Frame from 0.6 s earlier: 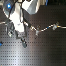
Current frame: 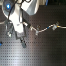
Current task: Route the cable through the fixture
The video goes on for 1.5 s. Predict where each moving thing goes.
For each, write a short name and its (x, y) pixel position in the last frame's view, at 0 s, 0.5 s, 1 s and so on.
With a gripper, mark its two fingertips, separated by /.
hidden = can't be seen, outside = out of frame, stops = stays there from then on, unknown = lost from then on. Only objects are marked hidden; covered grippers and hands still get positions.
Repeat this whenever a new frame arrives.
robot's right gripper: (22, 21)/(22, 20) (21, 23)/(21, 22) (19, 23)/(19, 22) (18, 25)/(18, 25)

